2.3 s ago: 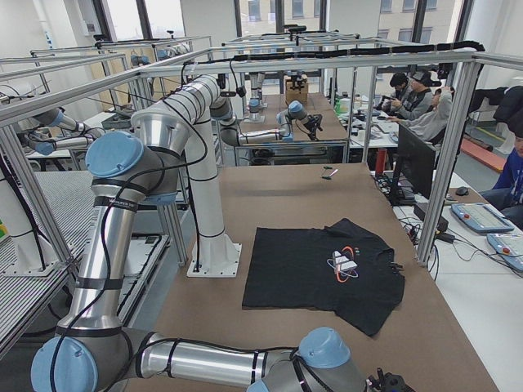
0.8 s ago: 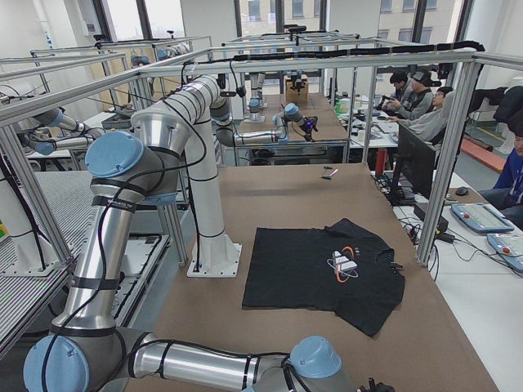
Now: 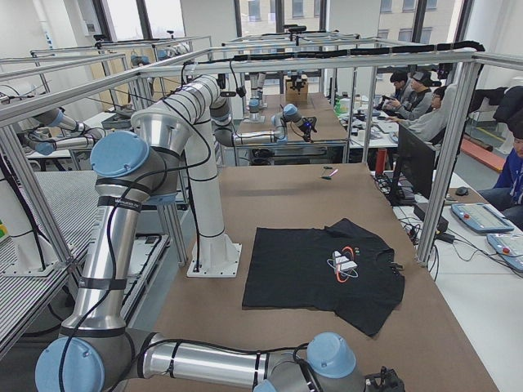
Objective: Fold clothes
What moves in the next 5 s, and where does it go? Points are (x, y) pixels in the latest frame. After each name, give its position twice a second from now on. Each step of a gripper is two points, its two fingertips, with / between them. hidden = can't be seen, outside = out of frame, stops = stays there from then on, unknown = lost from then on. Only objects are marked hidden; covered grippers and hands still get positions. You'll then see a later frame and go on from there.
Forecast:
left gripper: outside outside outside (381, 350)/(386, 349) (378, 345)/(383, 344) (375, 340)/(380, 339) (376, 334)/(379, 333) (370, 316)/(373, 315) (363, 294)/(366, 293) (357, 276)/(360, 274) (357, 279)/(360, 277)
right gripper: (306, 142)/(311, 141) (307, 142)/(312, 142) (309, 143)/(313, 142) (310, 143)/(315, 142) (310, 143)/(315, 142) (310, 143)/(315, 142) (310, 143)/(315, 142) (310, 143)/(315, 143) (310, 144)/(315, 143) (311, 145)/(316, 144) (316, 151)/(321, 150)

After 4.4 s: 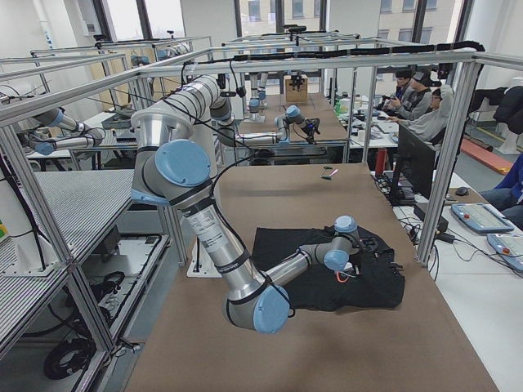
left gripper: (357, 275)/(360, 274) (357, 279)/(360, 277) (357, 282)/(359, 279) (354, 284)/(357, 281) (353, 287)/(356, 285) stops
right gripper: (311, 145)/(315, 144) (316, 150)/(321, 149) (322, 158)/(327, 156) (337, 187)/(341, 186) (342, 211)/(345, 210) (344, 219)/(346, 218) (345, 220)/(347, 219) (346, 221)/(348, 220) (347, 221)/(349, 221) (348, 224)/(351, 224) (350, 230)/(352, 229)

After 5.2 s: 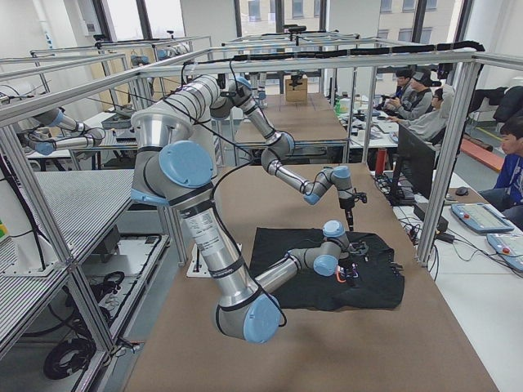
left gripper: (351, 288)/(355, 286) (350, 288)/(353, 286) (322, 287)/(321, 284) (294, 286)/(288, 283) (275, 294)/(269, 290) (256, 303)/(251, 299) (242, 308)/(238, 305) (244, 304)/(240, 301) (245, 300)/(242, 298) stops
right gripper: (351, 231)/(353, 230) (339, 230)/(343, 229) (323, 226)/(326, 225) (307, 223)/(310, 221) (303, 223)/(306, 221) (301, 224)/(304, 222) (296, 225)/(299, 223) (284, 227)/(287, 225) (272, 228)/(275, 227) (263, 229)/(266, 228) (259, 228)/(262, 227)

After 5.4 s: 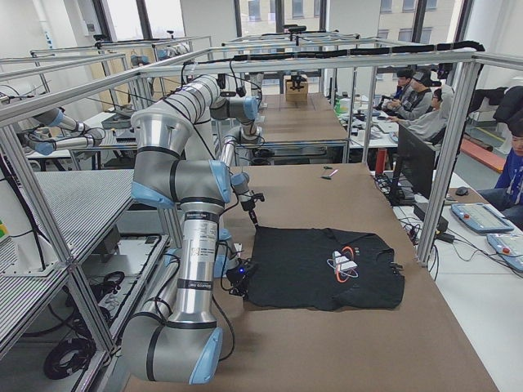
black t-shirt: (324, 269) (324, 267) (325, 265) (337, 266) (347, 266) (351, 267) (355, 267) stops
left gripper: (246, 298)/(244, 296) (250, 289)/(248, 288) (257, 281)/(255, 279) (296, 277)/(293, 275) (327, 275)/(325, 273) (347, 276)/(345, 274) (364, 278)/(363, 276) (370, 283)/(368, 281) (377, 287)/(374, 284) (382, 289)/(378, 284) (365, 295)/(358, 289)
right gripper: (256, 227)/(258, 226) (260, 217)/(263, 216) (267, 207)/(269, 206) (298, 204)/(300, 203) (321, 202)/(323, 201) (333, 199)/(335, 199) (344, 199)/(347, 198) (356, 206)/(359, 205) (364, 210)/(368, 209) (365, 210)/(369, 209) (365, 214)/(369, 213)

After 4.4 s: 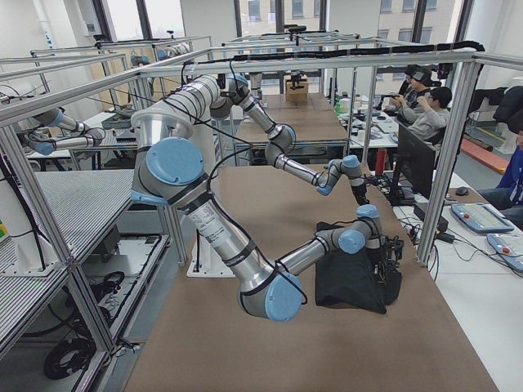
black t-shirt: (357, 266) (357, 267) (357, 267) (357, 267) (357, 267) (345, 270) (331, 273) (317, 275) (310, 277) (304, 277) (301, 278)
left gripper: (384, 288)/(381, 283) (367, 294)/(361, 289) (352, 298)/(344, 293) (337, 302)/(330, 297) (323, 305)/(316, 301) (302, 298)/(297, 295) (280, 290)/(276, 288) (258, 282)/(256, 281) (254, 285)/(251, 282) (255, 290)/(249, 285) (258, 292)/(251, 286)
right gripper: (364, 210)/(369, 208) (365, 214)/(369, 212) (365, 216)/(369, 214) (365, 216)/(369, 214) (365, 216)/(369, 214) (366, 215)/(370, 214) (366, 215)/(370, 213) (366, 215)/(370, 213) (354, 218)/(358, 216) (339, 221)/(343, 219) (326, 225)/(330, 223)

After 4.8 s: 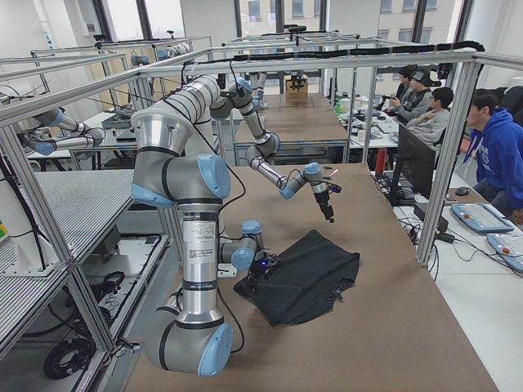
black t-shirt: (301, 278) (301, 278) (301, 278) (311, 273) (324, 267) (334, 263) stops
left gripper: (255, 292)/(248, 287) (261, 290)/(254, 285) (268, 289)/(261, 283) (269, 285)/(263, 281) (268, 282)/(264, 279) (269, 278)/(266, 276) (274, 274)/(271, 271) (280, 272)/(278, 269) (286, 270)/(284, 267) stops
right gripper: (330, 223)/(334, 221) (320, 228)/(323, 226) (309, 233)/(312, 231) (329, 231)/(331, 229) (355, 228)/(357, 226) (376, 226)/(379, 224) (379, 227)/(382, 225) (376, 225)/(379, 222) (372, 222)/(376, 220) (369, 220)/(372, 217) (367, 219)/(371, 217)

